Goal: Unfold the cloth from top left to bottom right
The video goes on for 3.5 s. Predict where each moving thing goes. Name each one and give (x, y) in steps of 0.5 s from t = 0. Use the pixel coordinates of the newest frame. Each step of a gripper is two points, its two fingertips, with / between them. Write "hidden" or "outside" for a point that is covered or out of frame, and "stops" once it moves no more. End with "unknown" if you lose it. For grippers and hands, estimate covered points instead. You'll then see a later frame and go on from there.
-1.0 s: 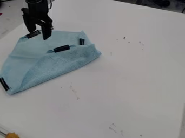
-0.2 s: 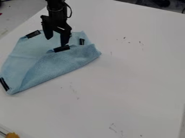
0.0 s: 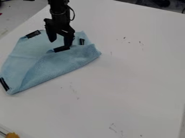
light blue cloth: (46, 58) (46, 58) (46, 57) (46, 57) (46, 58) (47, 59) (49, 63) (51, 67)
black gripper: (53, 41)/(67, 49) (58, 48)/(68, 52) (63, 49)/(67, 51) (59, 48)/(67, 52) (64, 50)/(68, 52) (71, 51)/(76, 52) (79, 69)/(85, 69) (86, 87)/(92, 87)

